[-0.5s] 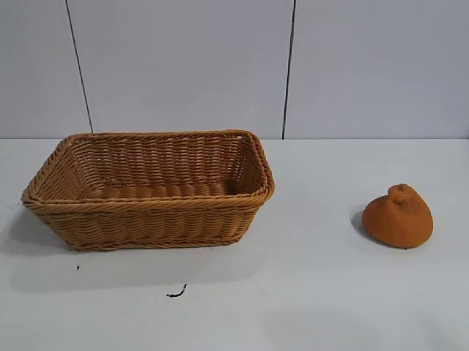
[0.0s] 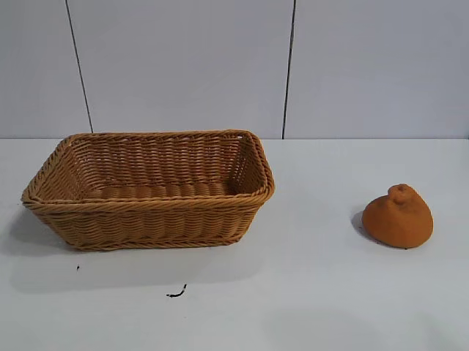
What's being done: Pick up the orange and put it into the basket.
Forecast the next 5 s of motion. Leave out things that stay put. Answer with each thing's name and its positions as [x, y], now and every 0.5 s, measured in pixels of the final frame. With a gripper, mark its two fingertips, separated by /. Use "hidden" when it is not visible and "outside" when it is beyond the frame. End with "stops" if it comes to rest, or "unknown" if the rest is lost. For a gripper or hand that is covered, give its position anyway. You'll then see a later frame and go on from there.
orange with knobbed top: [398, 218] [398, 218] [398, 218] [398, 218] [398, 217] [402, 211] [403, 122] [349, 85] [214, 99] [171, 165] [176, 185]
black robot gripper: outside outside [460, 82]/[468, 91] [386, 125]/[464, 137] [369, 193]/[437, 200] [389, 212]/[428, 200] [395, 127]/[429, 110] [340, 90]/[374, 72] [208, 107]/[236, 93] [159, 168]/[192, 157] [159, 158]/[224, 153]

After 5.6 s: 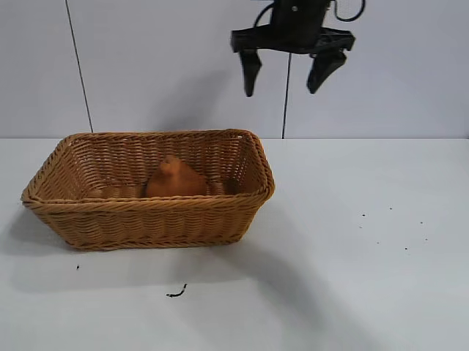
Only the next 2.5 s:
black robot gripper: [249, 97]/[312, 94] [340, 88]/[404, 91] [358, 107]/[427, 112] [400, 119]/[468, 124] outside outside

